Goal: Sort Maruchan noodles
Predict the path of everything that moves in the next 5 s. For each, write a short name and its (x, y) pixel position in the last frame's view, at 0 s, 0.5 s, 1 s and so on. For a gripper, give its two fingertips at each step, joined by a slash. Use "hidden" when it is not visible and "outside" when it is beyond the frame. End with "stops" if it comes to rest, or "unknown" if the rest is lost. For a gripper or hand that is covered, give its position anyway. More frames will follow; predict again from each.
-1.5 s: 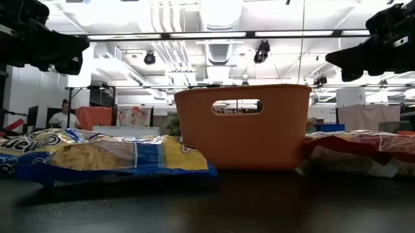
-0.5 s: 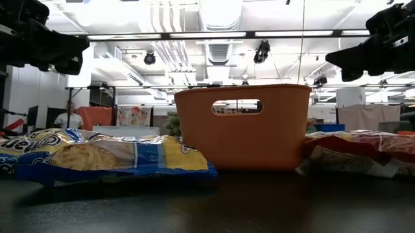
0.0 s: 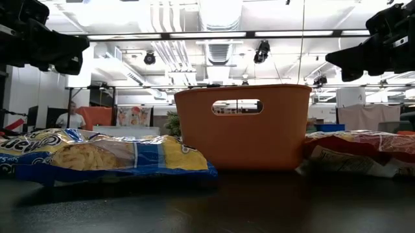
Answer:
left gripper: (89, 44)/(87, 40) (89, 44)/(87, 40) (89, 44)/(87, 40) (89, 44)/(87, 40) (89, 44)/(87, 40) (89, 44)/(87, 40) (89, 44)/(87, 40) (81, 43)/(82, 39) (76, 43)/(82, 39) (94, 44)/(100, 41) (112, 45)/(117, 43)
right gripper: (326, 59)/(327, 55) (326, 59)/(327, 55) (326, 59)/(327, 55) (326, 55)/(327, 51) (326, 50)/(327, 46) (326, 46)/(327, 42) (333, 3)/(335, 0) (324, 21)/(326, 17) (317, 24)/(319, 20) (310, 17)/(311, 14) (302, 10)/(304, 7)

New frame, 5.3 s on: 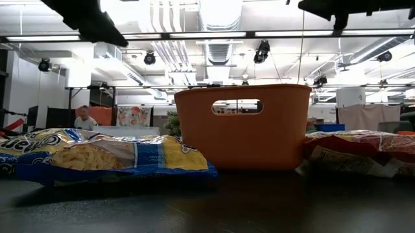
orange Maruchan noodle packet: hidden hidden hidden hidden (124, 140) (133, 108) (140, 68) (136, 72) (142, 100) (142, 109) (141, 112)
left gripper: (123, 46)/(128, 44) (126, 80)/(137, 78) (129, 114)/(147, 111) (133, 148)/(157, 145) (138, 142)/(155, 139) (147, 101)/(157, 99) (149, 54)/(155, 52) (137, 55)/(142, 53) (139, 84)/(145, 81) (138, 95)/(141, 91) (137, 98)/(140, 94)
right gripper: (298, 6)/(300, 3) (296, 13)/(298, 10) (295, 20)/(297, 17) (294, 27)/(295, 23) (294, 28)/(295, 25) (294, 29)/(295, 26) (294, 29)/(295, 26) (294, 30)/(295, 27) (294, 33)/(296, 30) stops

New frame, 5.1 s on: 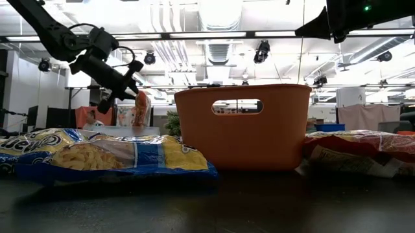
orange Maruchan noodle packet: (141, 112) (143, 111) (145, 119) (151, 124) (155, 127) hidden hidden hidden hidden hidden hidden
left gripper: (137, 98)/(139, 95) (139, 98)/(142, 94) (141, 105)/(145, 101) (147, 111)/(150, 106) (153, 115)/(157, 108) (158, 103)/(163, 94) (160, 84)/(164, 76) (156, 83)/(161, 78) (153, 83)/(159, 80) (155, 88)/(160, 86) (156, 94)/(161, 91)
right gripper: (295, 34)/(296, 31) (295, 34)/(296, 31) (295, 34)/(296, 31) (295, 34)/(296, 31) (295, 34)/(296, 31) (295, 34)/(296, 31) (292, 38)/(293, 34) (285, 46)/(284, 43) (276, 57)/(274, 53) (264, 76)/(260, 72) (251, 95)/(245, 92)

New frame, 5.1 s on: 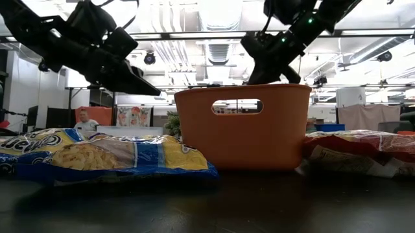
left gripper: (156, 95)/(161, 93) (163, 107)/(168, 104) (170, 118)/(174, 115) (177, 125)/(181, 122) (184, 132)/(187, 127) (184, 133)/(187, 128) (185, 134)/(188, 130) (185, 135)/(188, 130) (186, 141)/(192, 138) (185, 143)/(192, 142) (183, 144)/(190, 143)
right gripper: (248, 98)/(243, 96) (250, 101)/(243, 99) (250, 103)/(242, 102) (244, 102)/(236, 101) (238, 102)/(229, 102) (234, 107)/(221, 105) (230, 113)/(214, 109) (231, 120)/(212, 117) (235, 126)/(215, 124) (237, 129)/(216, 127) (239, 131)/(217, 129)

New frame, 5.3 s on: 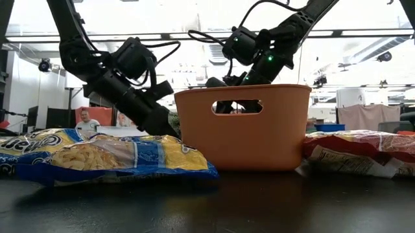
left gripper: (182, 145)/(189, 144) (171, 143)/(177, 142) (160, 148)/(168, 147) (153, 151)/(163, 150) (166, 139)/(174, 137) (188, 133)/(195, 131) (190, 143)/(200, 144) (191, 144)/(202, 146) stops
right gripper: (240, 132)/(217, 130) (237, 131)/(214, 128) (234, 130)/(211, 126) (230, 127)/(207, 122) (229, 126)/(206, 120) (233, 129)/(209, 123) (232, 133)/(214, 129) (231, 135)/(216, 133) (231, 137)/(216, 134) (231, 139)/(217, 136) (229, 142)/(215, 140)

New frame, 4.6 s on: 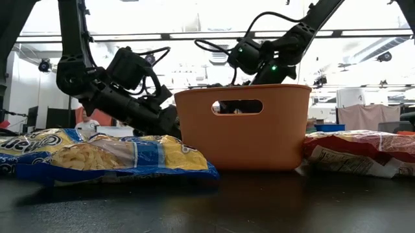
left gripper: (191, 145)/(202, 147) (188, 145)/(198, 147) (187, 145)/(197, 147) (186, 145)/(196, 147) (174, 137)/(182, 137) (184, 143)/(193, 144) (184, 145)/(194, 147) (182, 146)/(192, 148) (177, 142)/(186, 143) (171, 138)/(179, 137) (165, 134)/(173, 132)
right gripper: (231, 139)/(217, 137) (229, 143)/(215, 141) (227, 143)/(214, 141) (224, 144)/(216, 143) (222, 144)/(217, 143) (222, 144)/(217, 143) (222, 144)/(217, 143) (212, 135)/(208, 133) (209, 131)/(205, 128) (209, 129)/(204, 126) (208, 127)/(203, 124)

